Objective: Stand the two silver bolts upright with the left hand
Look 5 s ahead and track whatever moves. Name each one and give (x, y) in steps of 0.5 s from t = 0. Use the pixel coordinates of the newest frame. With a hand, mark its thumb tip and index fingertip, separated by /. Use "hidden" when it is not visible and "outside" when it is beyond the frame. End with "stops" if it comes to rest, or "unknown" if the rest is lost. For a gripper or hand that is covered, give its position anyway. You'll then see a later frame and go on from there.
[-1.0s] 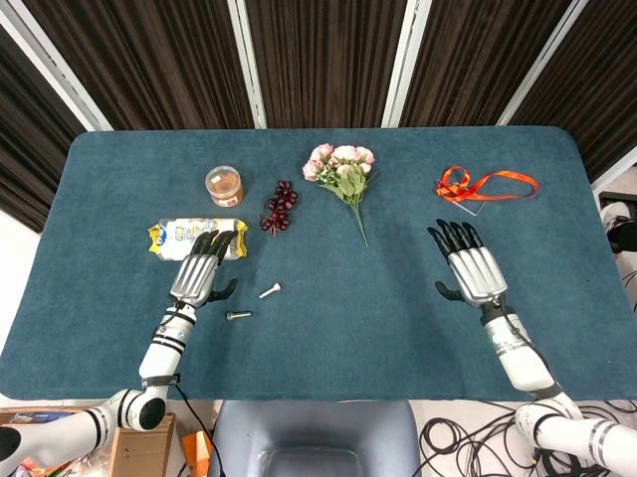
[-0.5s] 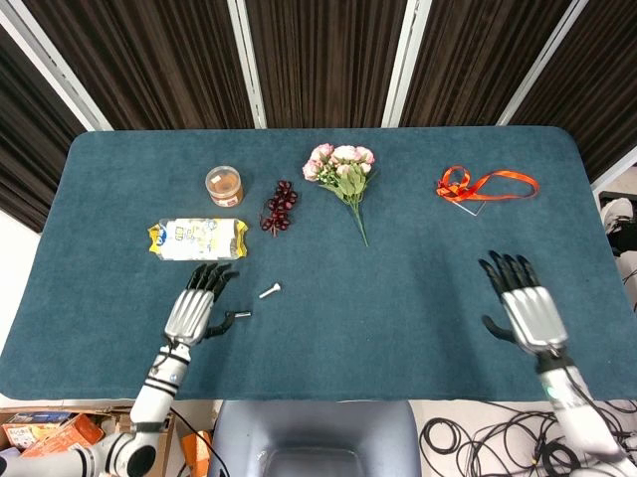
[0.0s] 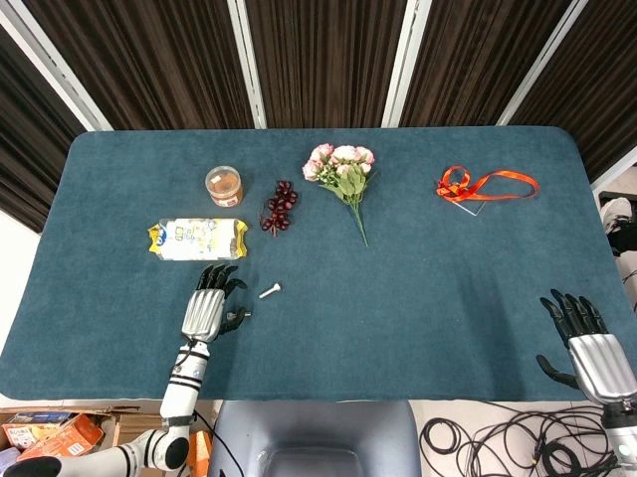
left robot hand: (244, 309)/(246, 287) (262, 303)/(260, 286) (267, 299)/(267, 291) (269, 297)/(268, 291) (269, 291)/(270, 284) (270, 290)/(271, 284) (273, 288)/(273, 282) (273, 289)/(275, 280) (259, 307)/(263, 291) (245, 317)/(248, 304) (246, 314)/(248, 308)

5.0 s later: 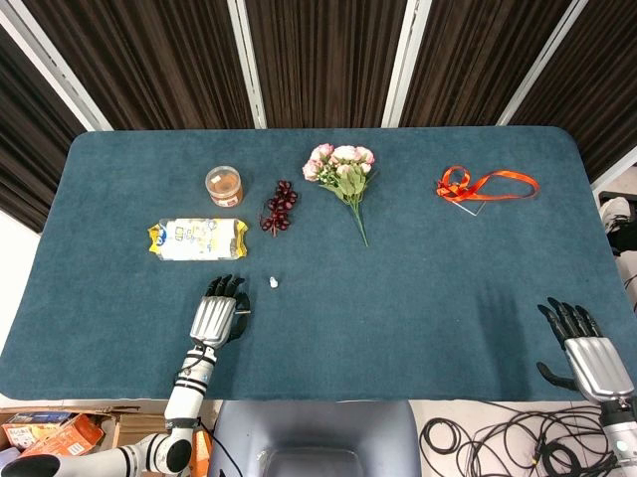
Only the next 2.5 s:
left robot hand: (246, 314)/(248, 308) (248, 316)/(249, 309) (246, 312)/(247, 306) (241, 309)/(241, 303) (237, 307)/(238, 301) (222, 312)/(226, 282)

